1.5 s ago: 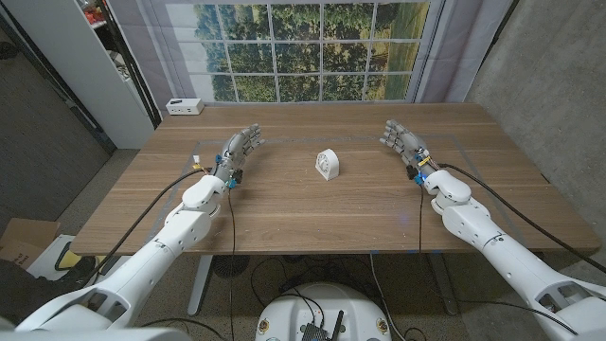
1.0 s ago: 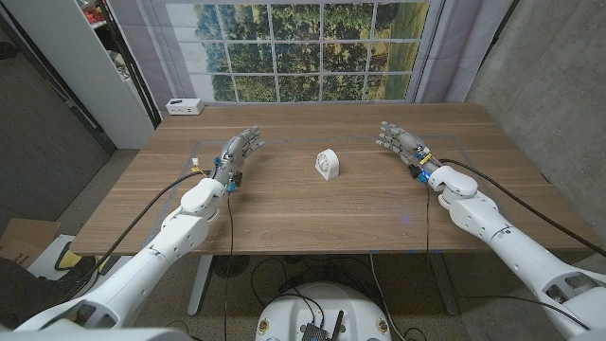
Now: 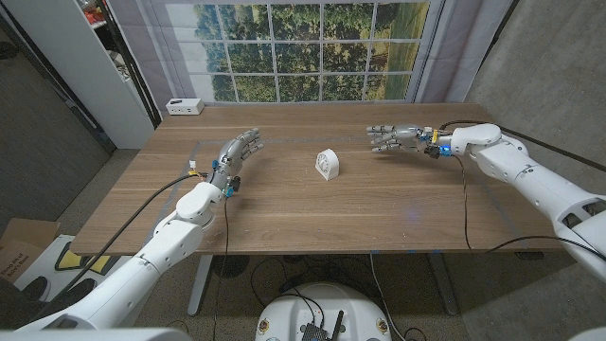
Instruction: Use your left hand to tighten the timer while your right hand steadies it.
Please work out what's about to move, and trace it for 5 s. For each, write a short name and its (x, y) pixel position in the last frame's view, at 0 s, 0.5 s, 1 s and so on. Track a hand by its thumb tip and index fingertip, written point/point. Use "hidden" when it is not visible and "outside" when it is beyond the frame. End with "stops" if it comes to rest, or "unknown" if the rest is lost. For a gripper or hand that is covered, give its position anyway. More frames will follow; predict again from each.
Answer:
left robot hand: (263, 145)/(258, 130) (266, 146)/(262, 131) (269, 147)/(266, 131) (270, 149)/(268, 133) (269, 150)/(267, 135) (269, 152)/(267, 136) (267, 153)/(266, 138) (266, 153)/(265, 138) (268, 152)/(268, 137) (271, 150)/(276, 135) (282, 145)/(285, 132)
right robot hand: (372, 151)/(366, 129) (368, 153)/(357, 133) (363, 155)/(348, 137) (356, 157)/(338, 141) (347, 161)/(330, 145) (338, 164)/(321, 149) (338, 164)/(321, 149) (338, 164)/(322, 150) (341, 165)/(323, 152) (343, 159)/(325, 145) (338, 153)/(323, 138)

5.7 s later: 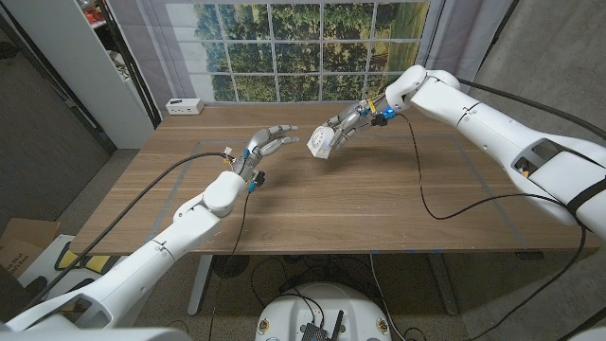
left robot hand: (298, 139)/(297, 128) (301, 137)/(305, 127) (301, 135)/(309, 126) (302, 135)/(309, 126) (302, 135)/(309, 126) (302, 134)/(308, 125) (301, 134)/(308, 126) (302, 136)/(309, 128) (303, 138)/(311, 131) (301, 133)/(308, 124) (300, 128)/(305, 118)
right robot hand: (331, 145)/(321, 128) (326, 142)/(318, 125) (323, 139)/(317, 123) (322, 136)/(317, 122) (322, 133)/(317, 121) (320, 131)/(317, 121) (319, 131)/(317, 121) (320, 133)/(316, 125) (320, 135)/(315, 129) (323, 135)/(318, 129) (325, 135)/(321, 130)

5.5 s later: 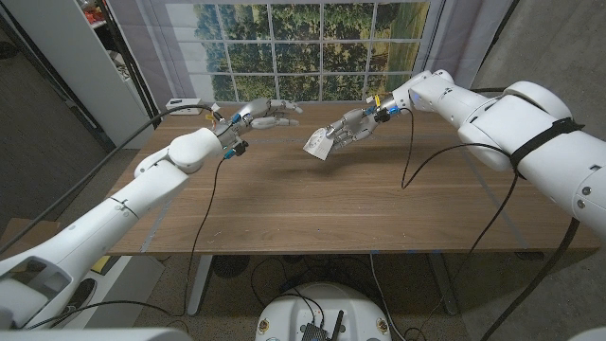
white kitchen timer: (320, 144) (315, 135) (312, 132) (312, 132) (312, 133) (313, 138) (314, 145) (316, 152) (318, 154) (319, 153) (321, 149)
left robot hand: (298, 122)/(302, 112) (294, 128)/(303, 120) (297, 130)/(308, 122) (298, 129)/(309, 123) (298, 129)/(310, 123) (301, 134)/(311, 127) (304, 139)/(312, 132) (305, 143)/(312, 137) (305, 139)/(312, 135) (305, 128)/(314, 121) (299, 112)/(306, 104)
right robot hand: (328, 135)/(324, 131) (324, 126)/(320, 122) (322, 123)/(318, 120) (321, 124)/(317, 120) (321, 124)/(316, 120) (322, 129)/(317, 125) (324, 134)/(318, 132) (325, 139)/(319, 137) (326, 141)/(320, 138) (328, 140)/(321, 136) (332, 138)/(323, 132)

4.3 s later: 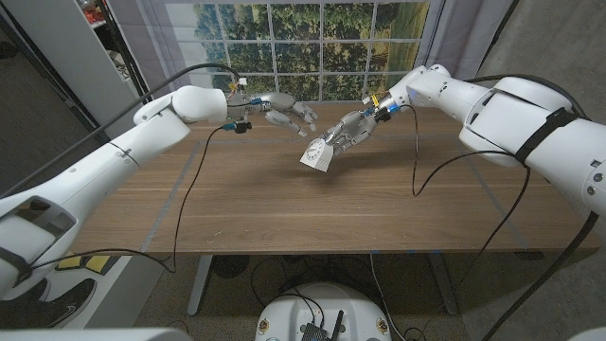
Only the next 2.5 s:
white kitchen timer: (318, 154) (320, 151) (324, 148) (327, 151) (323, 160) (320, 168)
left robot hand: (306, 134)/(315, 130) (302, 118)/(310, 110) (293, 109)/(299, 98) (282, 120)/(288, 102) (278, 125)/(281, 107) (275, 130)/(276, 112)
right robot hand: (327, 141)/(321, 138) (330, 139)/(322, 134) (335, 138)/(323, 131) (338, 144)/(322, 135) (338, 147)/(322, 139) (338, 150)/(323, 143)

